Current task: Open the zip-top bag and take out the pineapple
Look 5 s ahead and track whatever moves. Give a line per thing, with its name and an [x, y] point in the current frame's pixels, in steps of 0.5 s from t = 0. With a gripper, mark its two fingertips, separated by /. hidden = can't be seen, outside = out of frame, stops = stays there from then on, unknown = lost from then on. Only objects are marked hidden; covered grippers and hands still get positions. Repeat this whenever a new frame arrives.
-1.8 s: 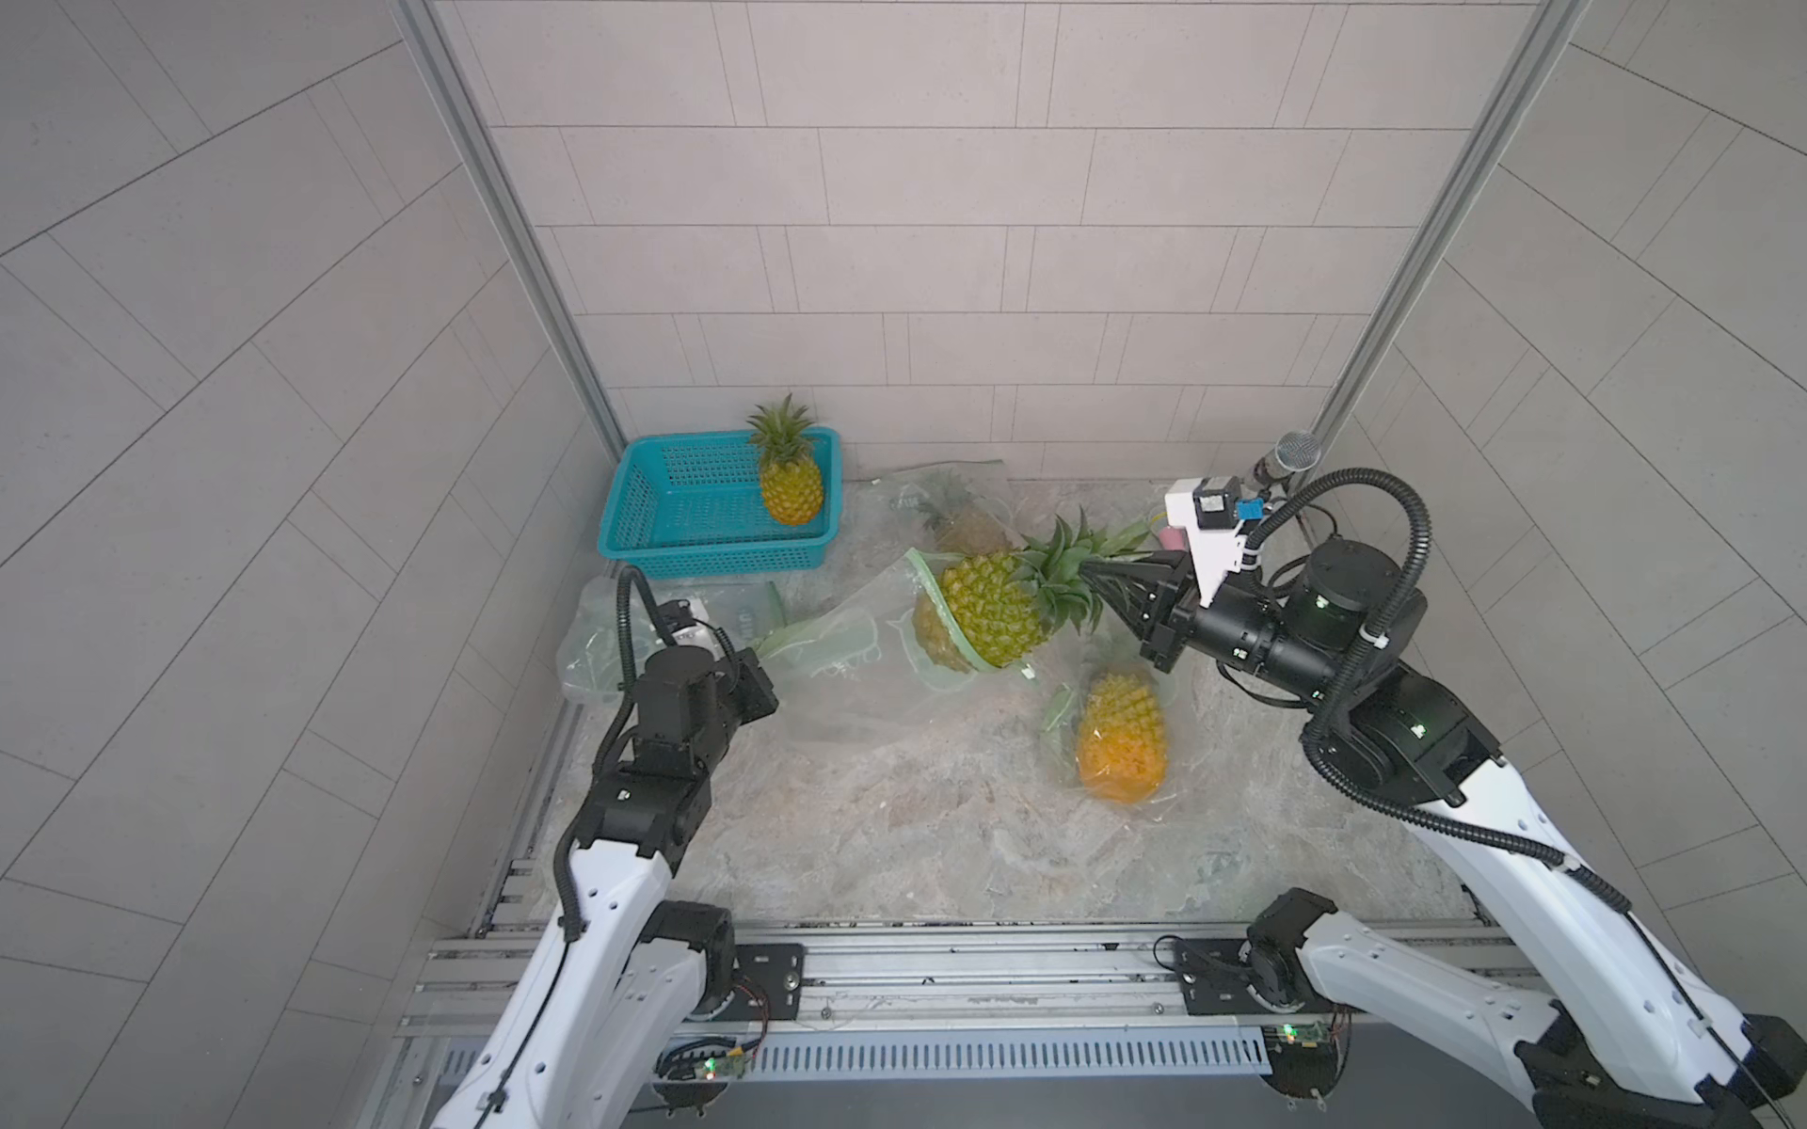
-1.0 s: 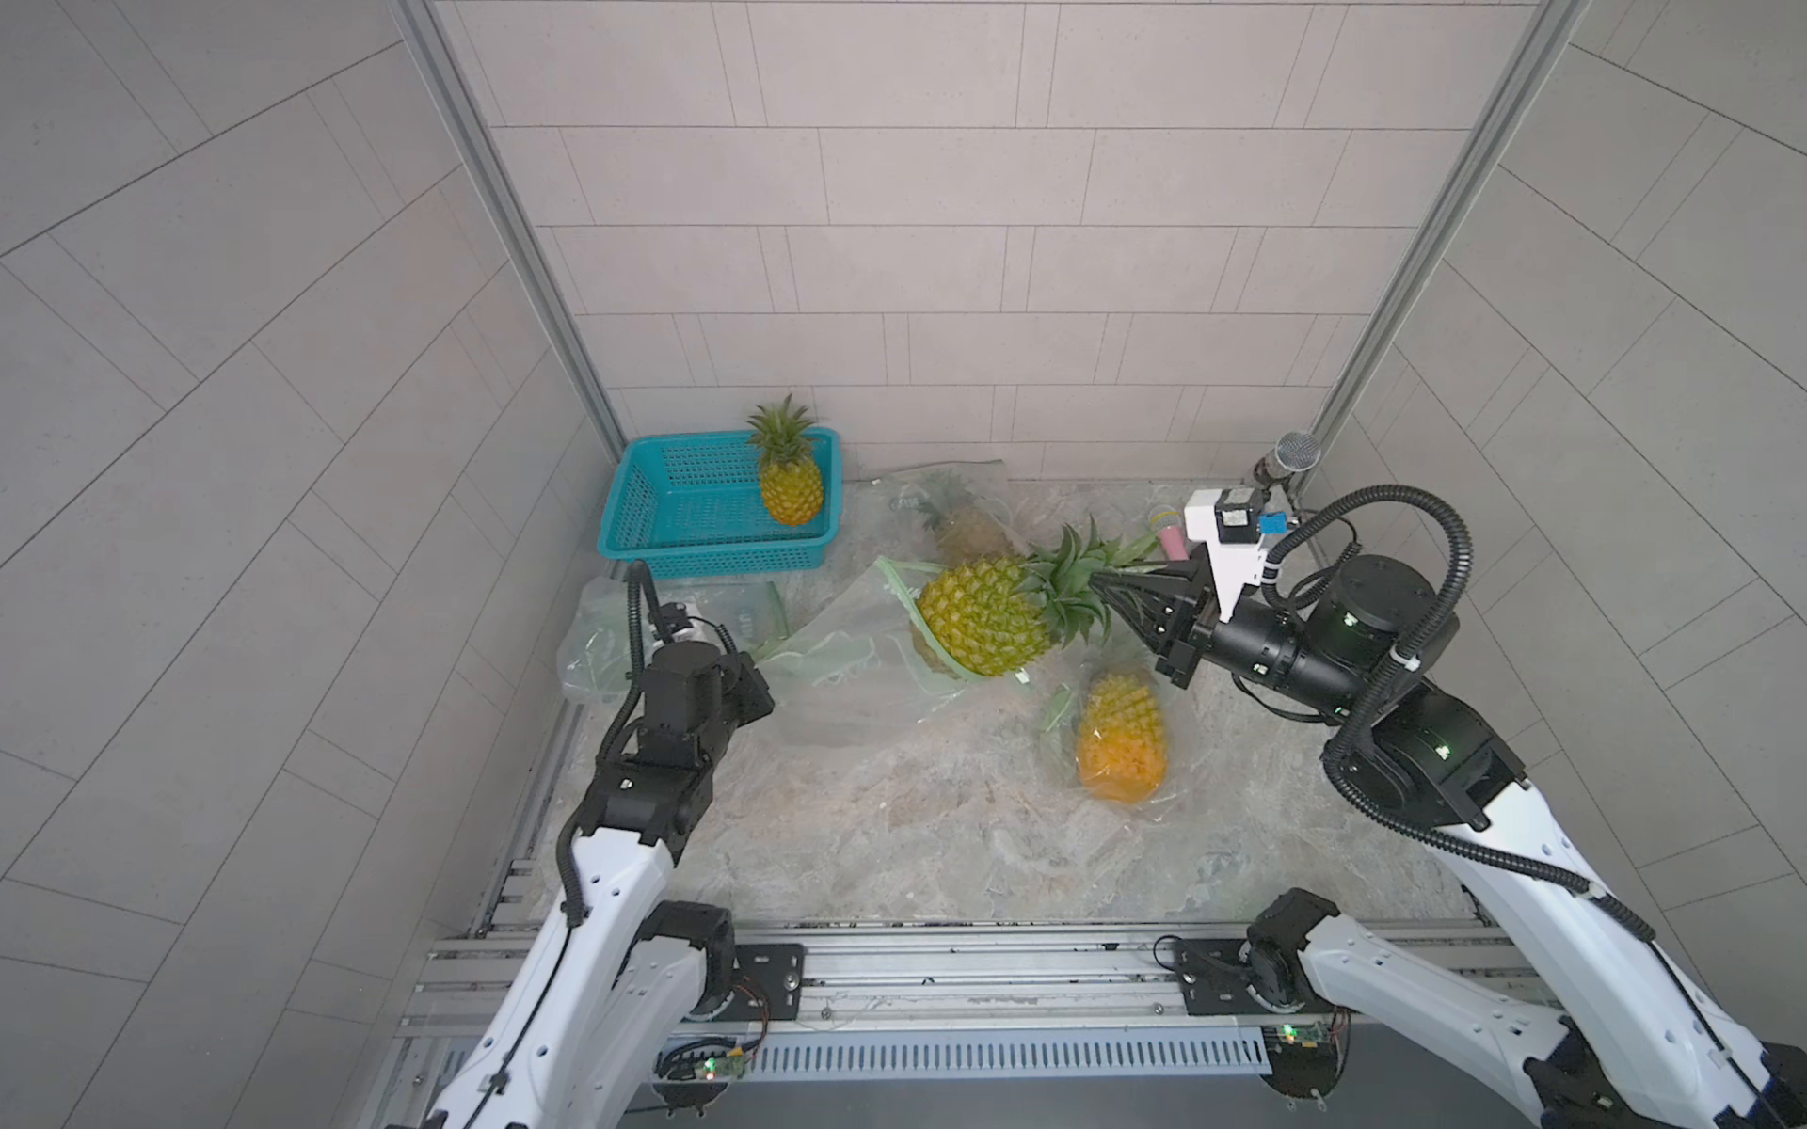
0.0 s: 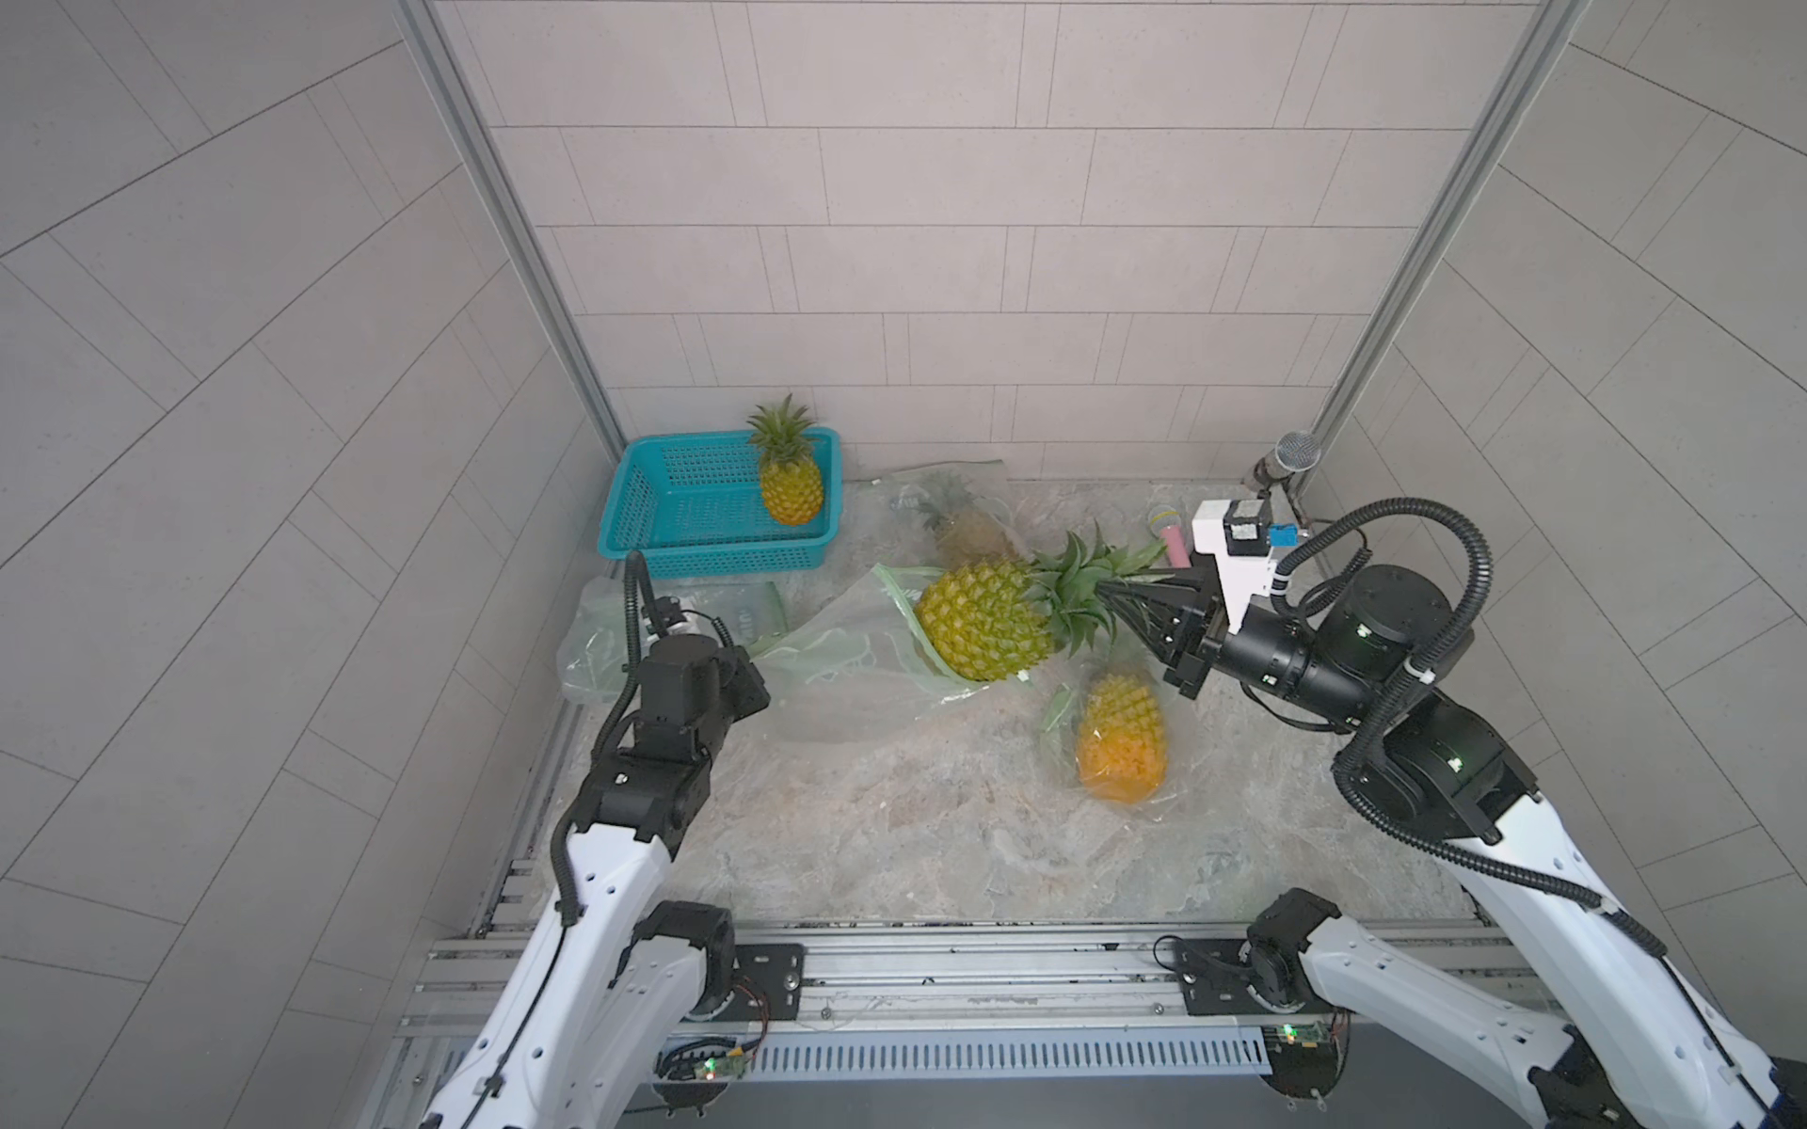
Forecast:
green-yellow pineapple: [1019, 610] [1019, 618] [1052, 592] [1068, 587] [1072, 592] [1068, 597] [1057, 601] [1038, 613] [999, 643] [964, 704] [940, 739]
clear zip-top bag: [853, 652] [850, 658] [845, 714] [849, 732] [829, 731] [800, 723] [773, 714] stops
left gripper: [751, 660]/[757, 669] [745, 660]/[751, 669] [741, 672]/[746, 681] [742, 677]/[748, 685] [720, 682]/[726, 691] [691, 682]/[697, 690] [660, 664]/[676, 668] [674, 618]/[698, 630] [789, 631]/[826, 635] [883, 639]/[925, 679] [926, 646]/[957, 708]
right gripper: [1095, 581]/[1095, 593] [1104, 593]/[1104, 604] [1128, 572]/[1125, 583] [1137, 565]/[1134, 576] [1128, 564]/[1125, 576] [1115, 563]/[1112, 575] [1104, 563]/[1101, 575] [1080, 572]/[1080, 583] [1032, 585]/[1032, 596] [987, 633]/[989, 644] [960, 663]/[963, 675]

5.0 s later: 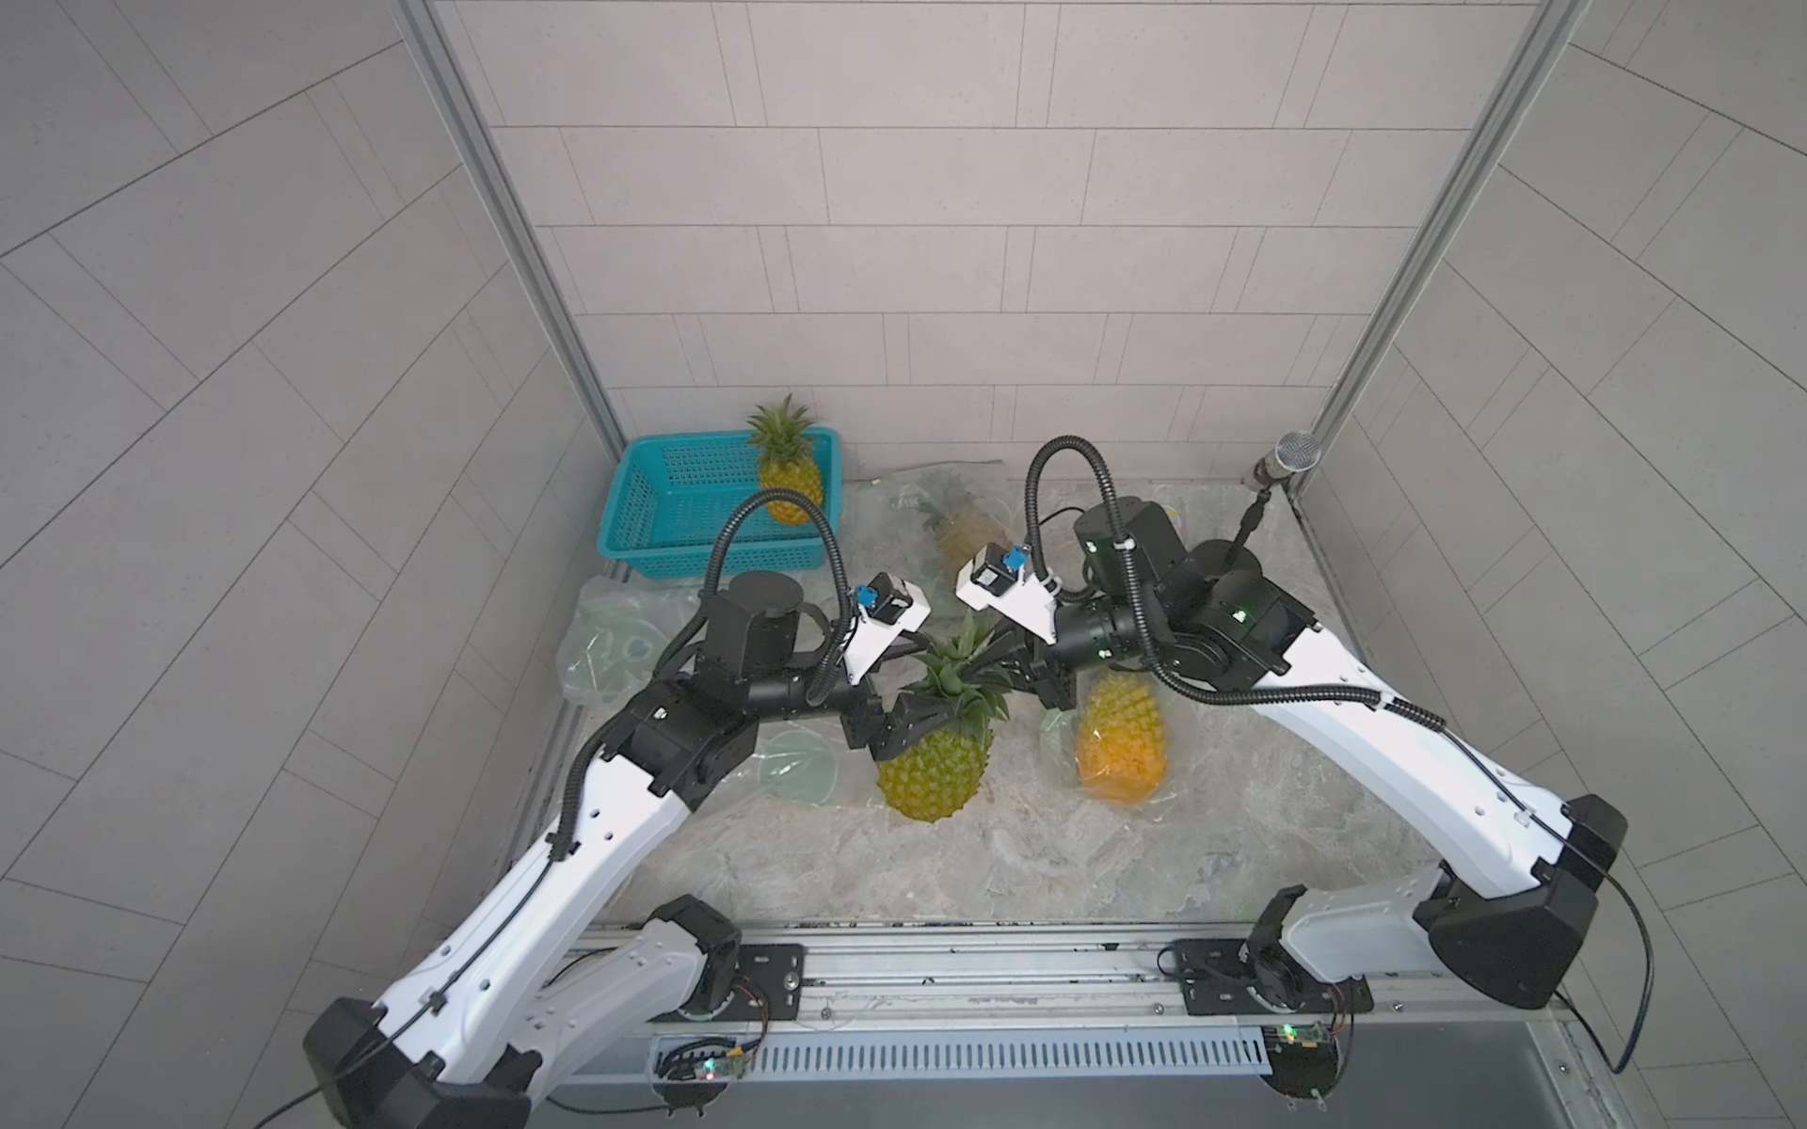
green-yellow pineapple: [940, 739] [940, 736] [940, 733] [941, 727] [933, 721] [907, 686] [855, 605] [763, 538] [722, 494] [720, 480] [720, 475]
left gripper: [926, 646]/[957, 708] [937, 656]/[959, 701] [948, 666]/[961, 693] [957, 669]/[964, 684] [948, 659]/[953, 671] [913, 621]/[920, 631] [850, 550]/[859, 557] [751, 478]/[762, 482] [705, 435]/[716, 438] stops
right gripper: [960, 663]/[963, 675] [958, 659]/[961, 670] [956, 655]/[958, 666] [953, 649]/[958, 663] [981, 605]/[980, 633] [1044, 543]/[1023, 576] [1082, 536]/[1051, 558] [1106, 534]/[1075, 557] [1112, 537]/[1082, 559] [1106, 543]/[1078, 564] [1100, 549]/[1071, 569]

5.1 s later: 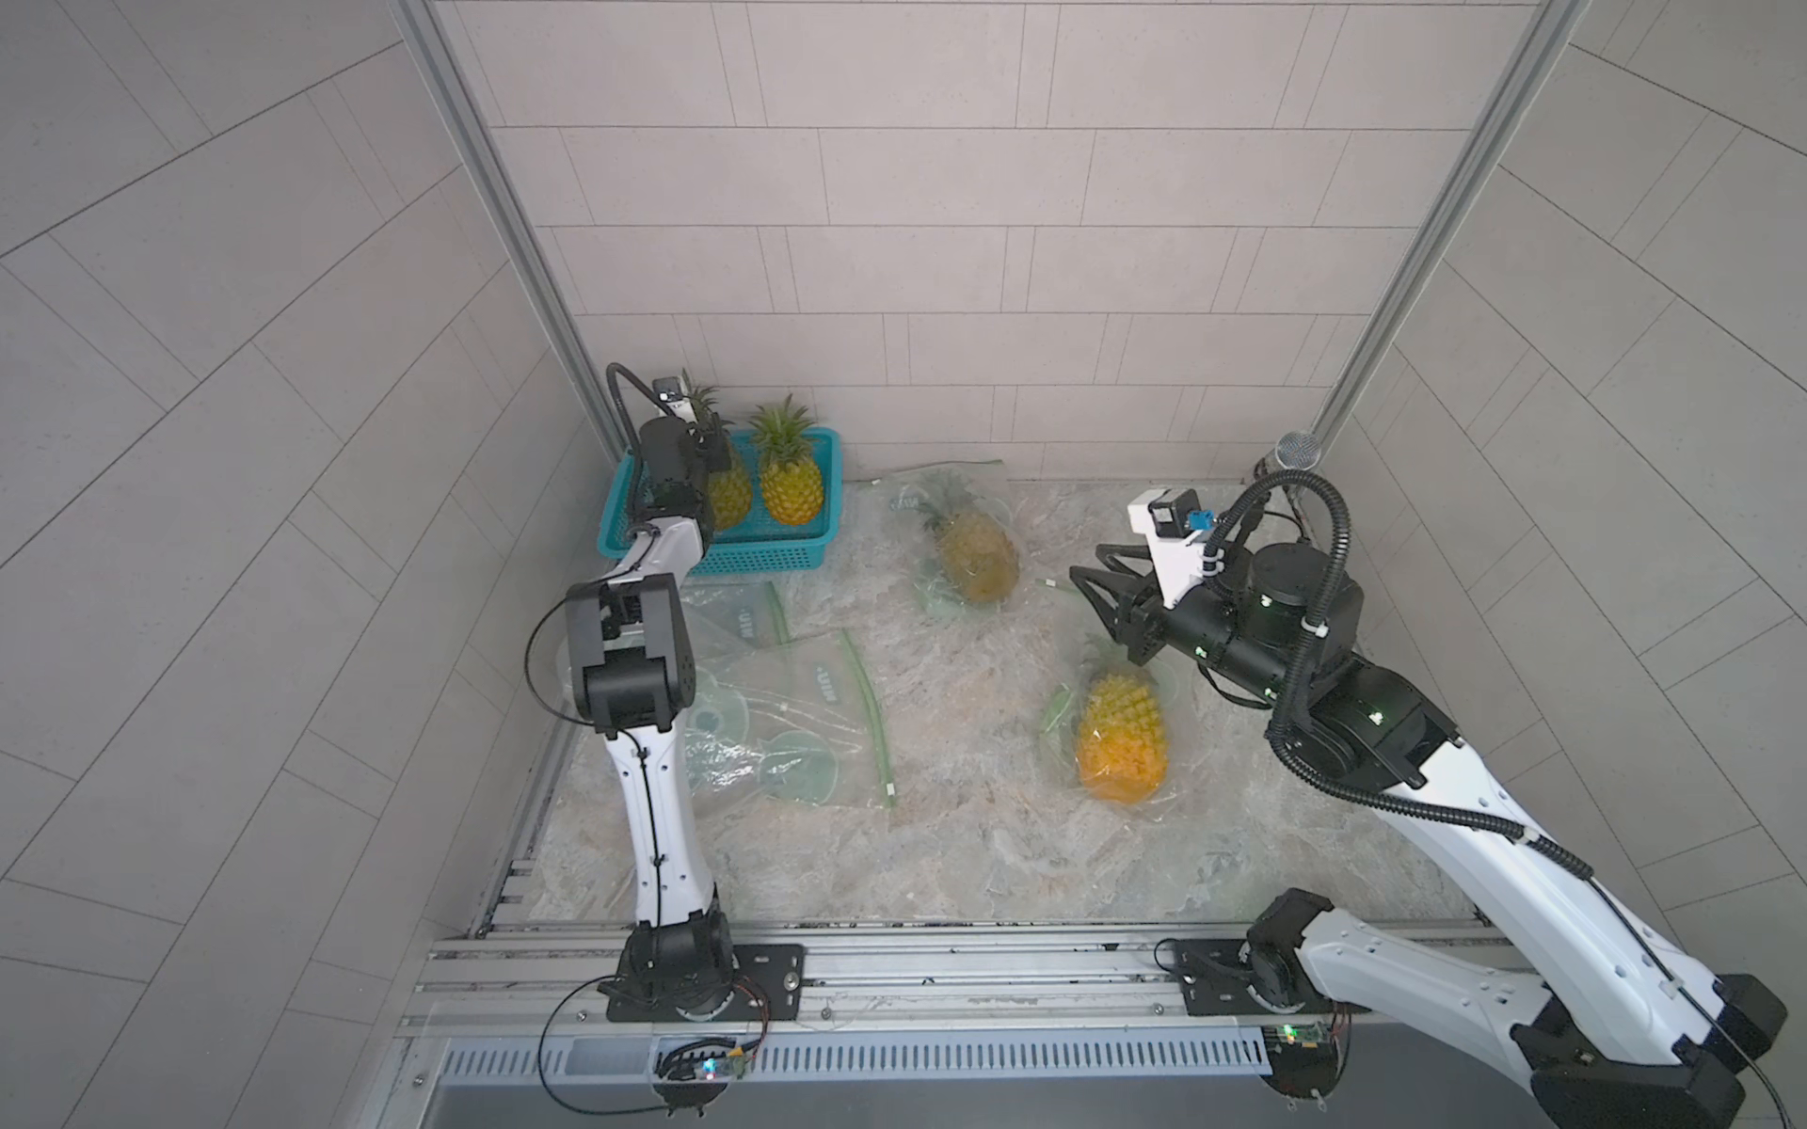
left gripper: [703, 429]/[714, 432] [708, 432]/[722, 435] [701, 432]/[732, 435] [697, 438]/[740, 441] [711, 468]/[754, 474] [738, 505]/[775, 519] [783, 555]/[807, 581] [828, 605]/[839, 643] [878, 637]/[881, 677] [934, 642]/[937, 670] [991, 646]/[994, 663]
right gripper: [1098, 550]/[1070, 570] [1087, 553]/[1061, 576] [1088, 553]/[1059, 575] [1092, 555]/[1063, 574] [1091, 566]/[1069, 580] [1089, 577]/[1074, 591] [1087, 589]/[1078, 609] [1085, 600]/[1082, 627] [1080, 612]/[1082, 643] [1069, 623]/[1078, 656] [1059, 635]/[1073, 669]

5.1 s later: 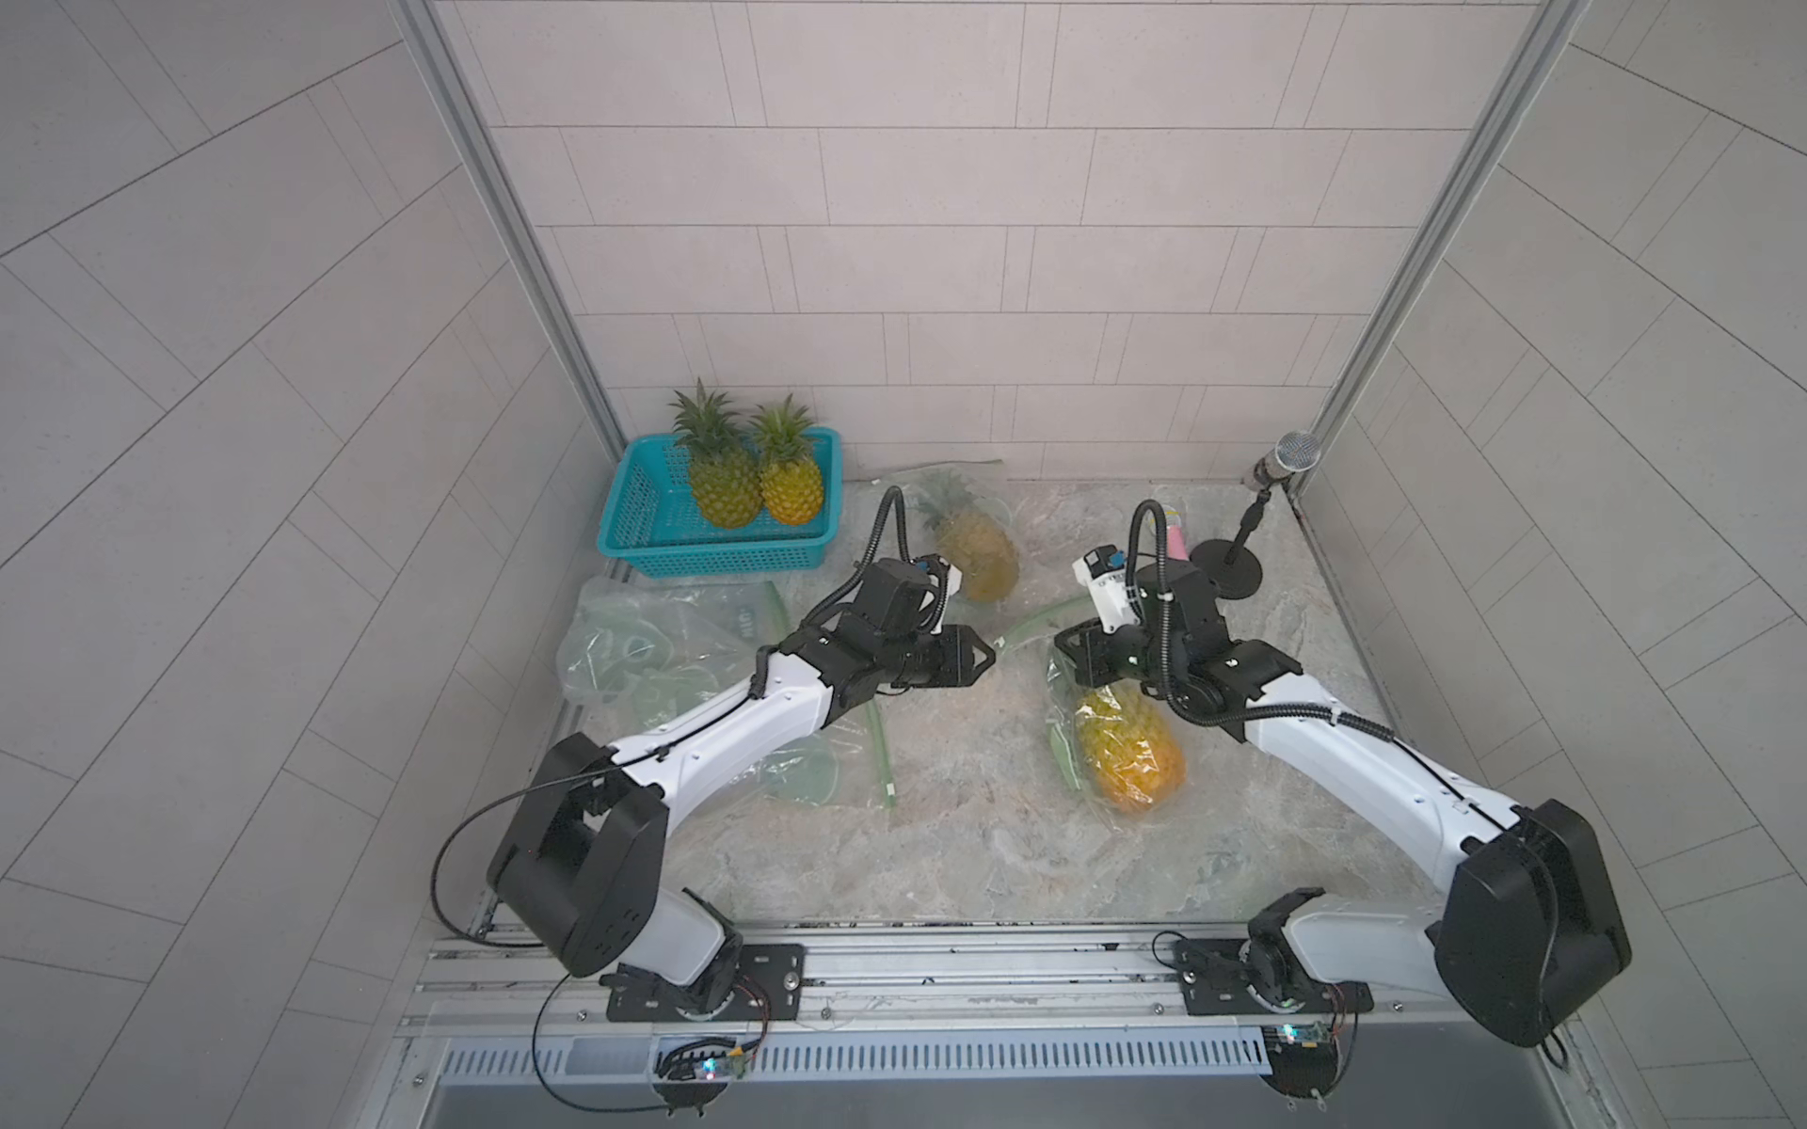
orange-yellow pineapple: [1121, 731] [1121, 731] [1121, 731] [1114, 725] [1078, 693] [1032, 667] [1019, 675] [1021, 680] [1022, 686] [1022, 689] [1005, 697]
clear zip-top bag: [1104, 708] [1104, 708] [1104, 708] [1097, 703] [1063, 676] [1023, 657] [1023, 646] [1029, 650] [1019, 663] [1016, 666] [1008, 675]
left gripper: [991, 646]/[994, 663] [997, 646]/[999, 657] [997, 646]/[999, 654] [999, 632]/[1002, 638] [1012, 576]/[1013, 583] [1023, 540]/[1023, 549] [1045, 548]/[1043, 554] [1021, 584]/[1018, 590] [999, 627]/[997, 632] stops
right gripper: [1056, 635]/[1073, 669] [1053, 638]/[1070, 669] [1050, 638]/[1067, 669] [1053, 637]/[1072, 666] [1079, 618]/[1096, 654] [1073, 631]/[1095, 669] [1010, 680]/[1040, 710] [1076, 623]/[1053, 658] [1093, 550]/[1070, 593] [1050, 559]/[1045, 607] [1045, 593]/[1045, 601]

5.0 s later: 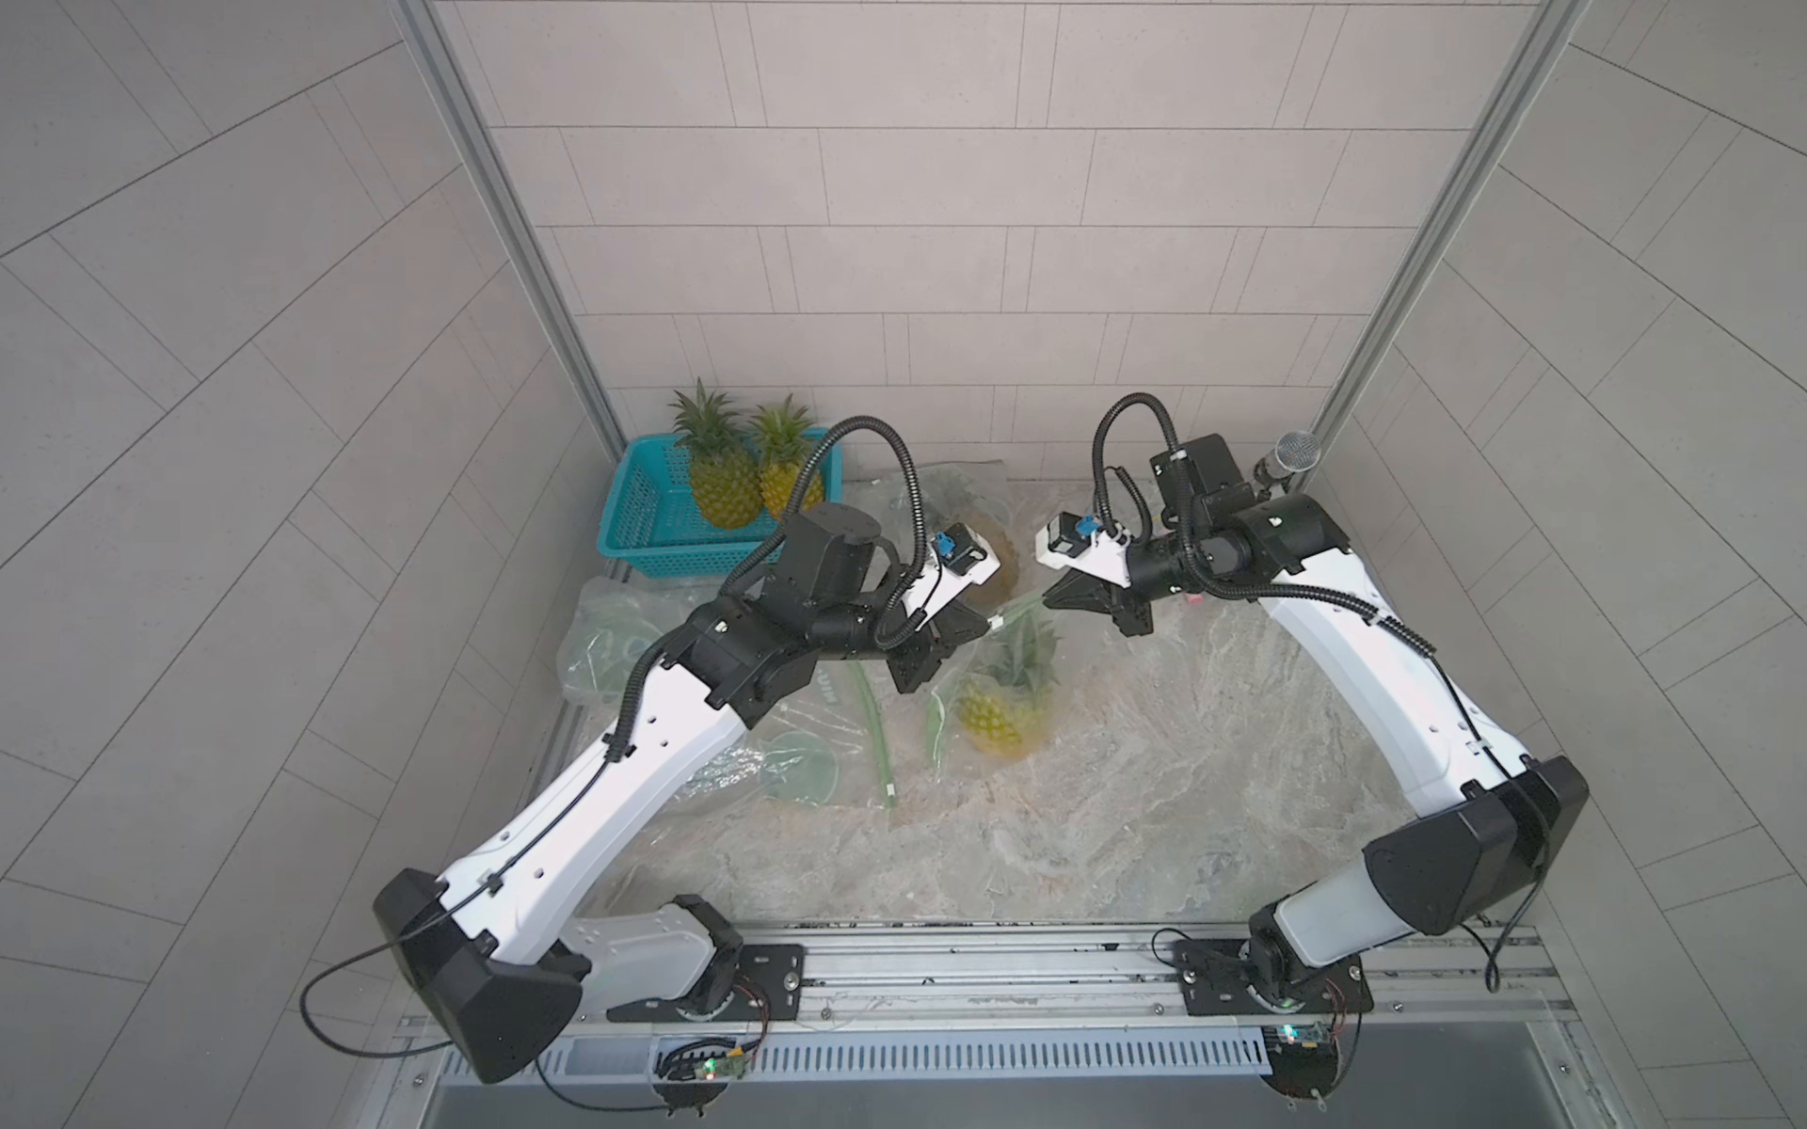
left gripper: [991, 621]/[988, 629] [979, 628]/[977, 634] [975, 624]/[972, 631] [974, 621]/[971, 629] [980, 627]/[977, 635] [980, 624]/[977, 632] [972, 620]/[969, 628] [964, 616]/[961, 625] [946, 608]/[943, 614] [926, 599]/[923, 606] [910, 593]/[907, 602]
right gripper: [1045, 593]/[1045, 601] [1049, 609]/[1049, 618] [1048, 609]/[1048, 617] [1031, 587]/[1031, 629] [985, 590]/[982, 635] [980, 612]/[980, 644] [978, 616]/[978, 637] [977, 620]/[977, 631] [1000, 617]/[1000, 626] [1029, 617]/[1029, 625] [1057, 620]/[1057, 629]

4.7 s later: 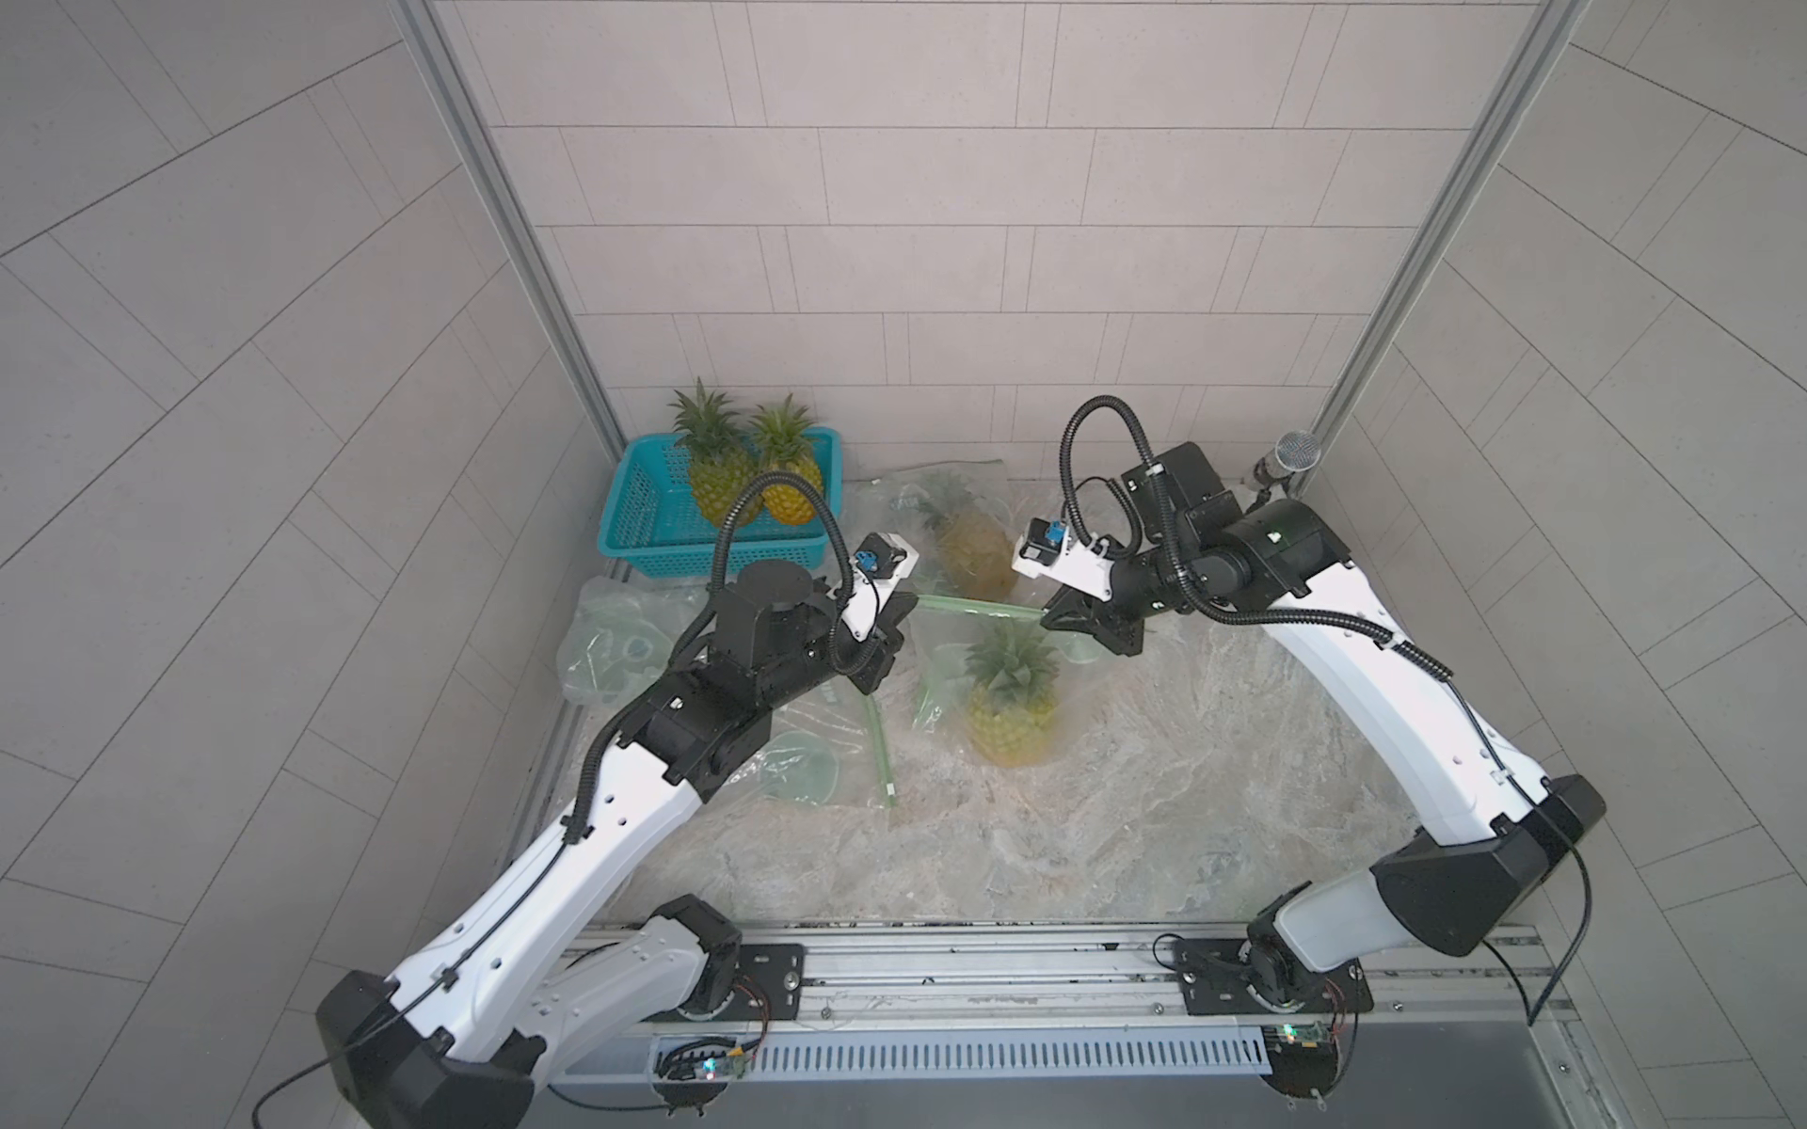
left gripper: [918, 596]/[915, 604] [905, 592]/[902, 600] [896, 589]/[893, 597] [890, 587]/[887, 596] [914, 602]/[911, 611] [938, 618]/[935, 627] [945, 623]/[942, 631] [943, 621]/[940, 629] stops
right gripper: [1042, 618]/[1042, 627] [1067, 622]/[1067, 630] [1086, 625]/[1086, 633] [1096, 627]/[1096, 635] [1100, 634]/[1100, 643] [1097, 633]/[1096, 646] [1075, 613]/[1069, 636] [1035, 608]/[1033, 633] [1005, 621]/[1017, 654] [990, 630]/[1008, 666] [990, 631]/[1013, 666]

